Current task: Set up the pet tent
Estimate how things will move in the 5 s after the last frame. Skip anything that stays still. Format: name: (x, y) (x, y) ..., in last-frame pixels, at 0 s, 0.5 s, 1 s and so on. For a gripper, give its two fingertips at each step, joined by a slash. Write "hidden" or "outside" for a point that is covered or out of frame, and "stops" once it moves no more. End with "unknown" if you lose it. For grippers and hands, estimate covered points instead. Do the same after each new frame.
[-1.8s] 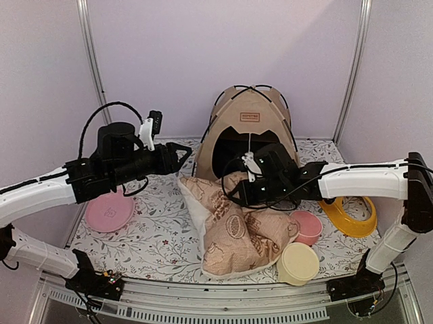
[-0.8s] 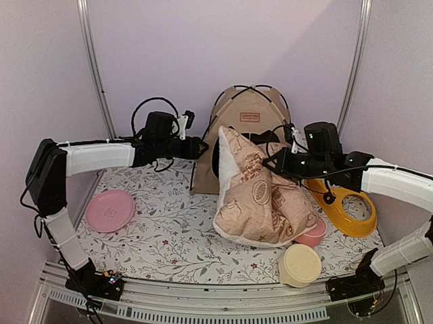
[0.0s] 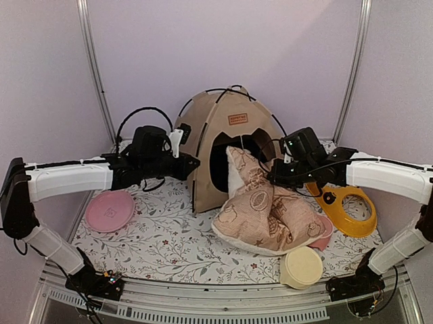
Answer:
beige pet tent: (229, 150) (227, 154) (224, 158) (221, 162) (221, 162) (221, 162) (214, 163) (204, 167) (202, 171) (208, 173) (211, 169)
patterned peach cushion: (267, 208) (254, 198) (249, 195) (245, 195) (243, 195) (242, 194) (242, 189) (240, 191) (243, 195) (255, 193) (250, 193)
robot's left gripper: (198, 163)/(198, 163) (204, 171)/(204, 171) (207, 180)/(207, 180) (199, 180)/(199, 180) (195, 179)/(196, 179) (196, 179)/(196, 180) (199, 184)/(200, 184) (206, 190)/(206, 190) (209, 198)/(209, 198) (223, 202)/(223, 203) (206, 193)/(206, 194)
robot's right gripper: (269, 177)/(270, 177) (250, 163)/(251, 163) (249, 156)/(250, 156) (236, 161)/(256, 161) (263, 164)/(288, 163) (276, 204)/(293, 202) (271, 177)/(271, 177) (256, 157)/(257, 157) (253, 169)/(253, 169) (268, 147)/(269, 147) (266, 163)/(280, 166)

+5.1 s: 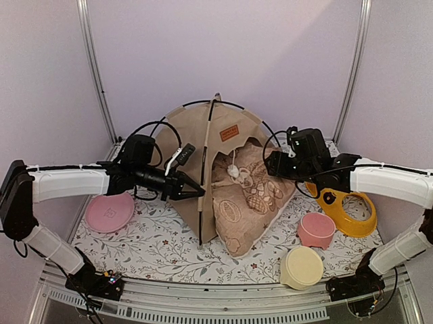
beige pet tent: (211, 168) (211, 168) (211, 168) (211, 168) (212, 169) (213, 169) (214, 169) (214, 169) (214, 169) (219, 168) (227, 168)
patterned peach cushion: (249, 194) (249, 194) (251, 190) (254, 186) (248, 178) (251, 178) (251, 182) (252, 183) (251, 182) (250, 184) (248, 186)
robot's left gripper: (204, 193)/(204, 193) (202, 193)/(202, 194) (202, 194)/(202, 194) (202, 194)/(202, 195) (203, 196)/(203, 196) (208, 200)/(208, 200) (194, 188)/(196, 192) (187, 144)/(198, 151) (201, 133)/(216, 139) (213, 137)/(217, 139) (216, 137)/(217, 137)
robot's right gripper: (265, 162)/(283, 166) (281, 170)/(309, 171) (240, 226)/(270, 212) (233, 235)/(256, 222) (242, 186)/(243, 186) (226, 181)/(227, 181) (223, 182)/(235, 183) (259, 157)/(280, 160) (275, 171)/(296, 175) (277, 172)/(298, 177) (266, 179)/(280, 184)

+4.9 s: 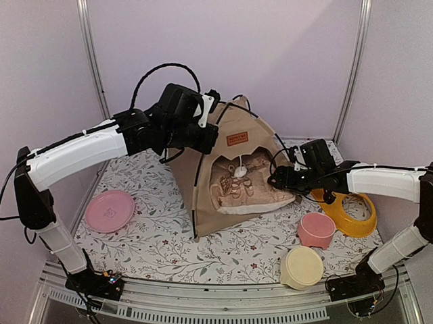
beige pet tent: (227, 167) (228, 169) (223, 167) (223, 168) (223, 168) (223, 168) (223, 167) (223, 169) (221, 169) (216, 165) (202, 152)
patterned peach cushion: (250, 186) (244, 187) (242, 182) (244, 184) (244, 184) (239, 184) (236, 186) (236, 189) (233, 189) (225, 184) (203, 168)
robot's left gripper: (216, 136)/(217, 137) (218, 138)/(219, 139) (217, 138)/(219, 138) (214, 139)/(215, 139) (216, 140)/(217, 140) (219, 141)/(220, 141) (210, 139)/(211, 140) (208, 139)/(209, 139) (204, 136)/(205, 136) (192, 130)/(193, 130) (177, 117)/(178, 118)
robot's right gripper: (268, 181)/(285, 186) (256, 173)/(257, 173) (255, 172)/(261, 172) (252, 166)/(275, 167) (260, 188)/(264, 189) (256, 176)/(265, 177) (243, 181)/(261, 181) (233, 172)/(246, 172) (228, 194)/(242, 195) (214, 174)/(235, 175) (219, 166)/(239, 167)

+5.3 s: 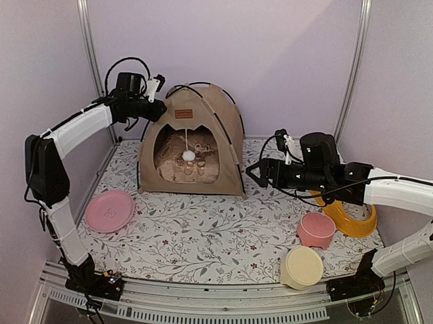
yellow double bowl holder: (341, 200) (341, 200) (341, 200) (341, 200) (341, 200) (340, 198) (337, 193) (341, 167) (309, 173) (250, 205) (226, 220)
robot's left gripper: (159, 108)/(166, 110) (149, 108)/(168, 111) (129, 118)/(149, 118) (141, 151)/(160, 151) (144, 154)/(164, 154) (142, 152)/(162, 152) (141, 152)/(161, 151) (143, 150)/(163, 150) (143, 150)/(163, 149) stops
robot's right gripper: (246, 171)/(266, 174) (259, 174)/(281, 177) (268, 175)/(291, 180) (300, 182)/(322, 192) (339, 178)/(350, 198) (338, 177)/(344, 196) (336, 181)/(338, 187) (343, 153)/(344, 155) (310, 145)/(311, 147) (242, 200)/(243, 202) (219, 215)/(220, 216)

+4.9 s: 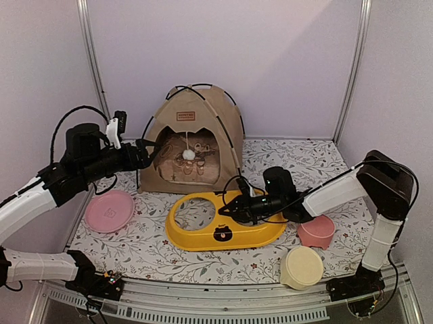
pink bowl: (316, 230) (316, 230) (316, 230) (316, 230) (316, 230) (316, 230) (315, 228) (312, 216) (311, 207) (308, 198) (305, 176)
robot's left gripper: (140, 150)/(160, 146) (139, 151)/(160, 147) (134, 157)/(157, 151) (125, 185)/(146, 175) (135, 183)/(154, 173) (148, 180)/(168, 173) (150, 178)/(169, 172) (149, 175)/(168, 170) (148, 172)/(167, 166) stops
robot's right gripper: (220, 213)/(221, 214) (227, 203)/(231, 210) (236, 189)/(246, 201) (241, 187)/(255, 197) (268, 195)/(287, 204) (294, 234)/(316, 243) (300, 235)/(318, 252) (312, 207)/(320, 230) (311, 199)/(314, 218) (312, 202)/(313, 212) (313, 173)/(317, 180)

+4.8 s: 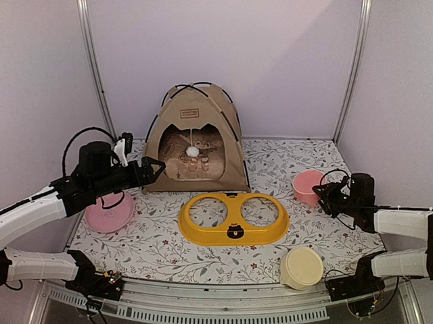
pink bowl: (309, 187) (295, 162) (280, 177) (266, 192) (261, 202) (259, 207) stops
robot's left gripper: (145, 171)/(165, 165) (147, 172)/(166, 167) (153, 178)/(173, 173) (170, 200)/(191, 199) (176, 207)/(196, 207) (178, 208)/(197, 209) (178, 209)/(197, 209) (179, 208)/(197, 209) (180, 203)/(199, 203) (182, 200)/(201, 201) (183, 200)/(201, 200)
robot's right gripper: (314, 188)/(317, 197) (298, 165)/(305, 170) (275, 187)/(285, 185) (269, 195)/(280, 190) (263, 205)/(273, 198) (248, 208)/(266, 196) (239, 209)/(256, 199) (250, 210)/(267, 204) (273, 233)/(292, 230) (274, 278)/(289, 271) (277, 295)/(293, 287)

